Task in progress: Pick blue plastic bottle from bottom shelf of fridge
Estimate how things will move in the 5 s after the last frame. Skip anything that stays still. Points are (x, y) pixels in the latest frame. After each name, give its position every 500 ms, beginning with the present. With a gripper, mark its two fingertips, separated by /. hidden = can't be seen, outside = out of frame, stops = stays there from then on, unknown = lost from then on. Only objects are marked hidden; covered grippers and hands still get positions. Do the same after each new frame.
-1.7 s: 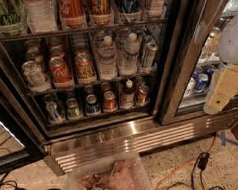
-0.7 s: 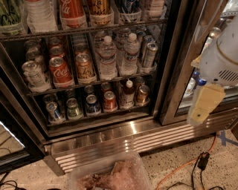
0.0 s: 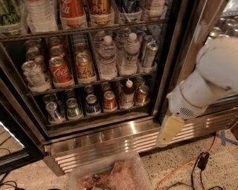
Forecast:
robot gripper with yellow fingers: (160, 145)/(167, 96) (148, 156)/(159, 112) (143, 158)/(156, 116) (141, 155)/(154, 114) (135, 146)/(151, 111) (129, 138)/(149, 108) (126, 134)/(148, 105) (124, 131)/(147, 104) (120, 123)/(145, 100) (117, 117)/(144, 97) (116, 115)/(144, 96)

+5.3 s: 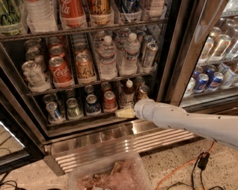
brown drink bottle with white cap: (127, 95) (127, 95) (127, 95) (127, 95) (127, 95) (127, 95) (127, 95) (127, 95) (126, 95) (123, 96) (121, 96)
robot gripper with yellow fingers: (116, 114)/(144, 95) (112, 116)/(141, 99) (108, 117)/(139, 102) (107, 115)/(138, 103) (112, 105)/(143, 96) (118, 99)/(139, 95) (116, 100)/(142, 94) (115, 101)/(141, 95) (114, 100)/(135, 95) (114, 98)/(127, 95) (114, 96)/(119, 95)

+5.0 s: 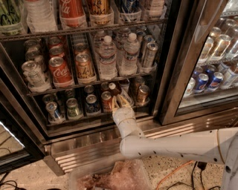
robot gripper with yellow fingers: (114, 96)/(119, 95) (115, 96)/(119, 95) (111, 100)/(123, 97) (104, 105)/(128, 98) (99, 109)/(133, 97) (100, 110)/(133, 99) (107, 108)/(130, 101) (108, 108)/(130, 102) (110, 108)/(131, 101) (111, 106)/(130, 100) (112, 105)/(131, 100)

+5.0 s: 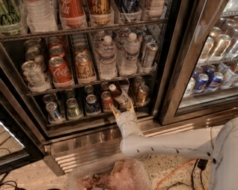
robot gripper with yellow fingers: (112, 105)/(131, 100) (114, 105)/(131, 99) (115, 103)/(131, 96) (114, 100)/(129, 92) (113, 99)/(129, 92) (114, 99)/(128, 92) (114, 99)/(129, 92) (116, 96)/(131, 91) (116, 95)/(131, 89) (116, 95)/(131, 90) (115, 99)/(131, 93)

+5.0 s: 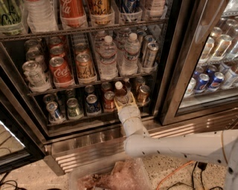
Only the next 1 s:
brown drink bottle with white cap: (122, 95) (122, 99) (122, 102)
robot gripper with yellow fingers: (115, 99)/(131, 93) (114, 104)/(131, 96) (114, 106)/(132, 99)

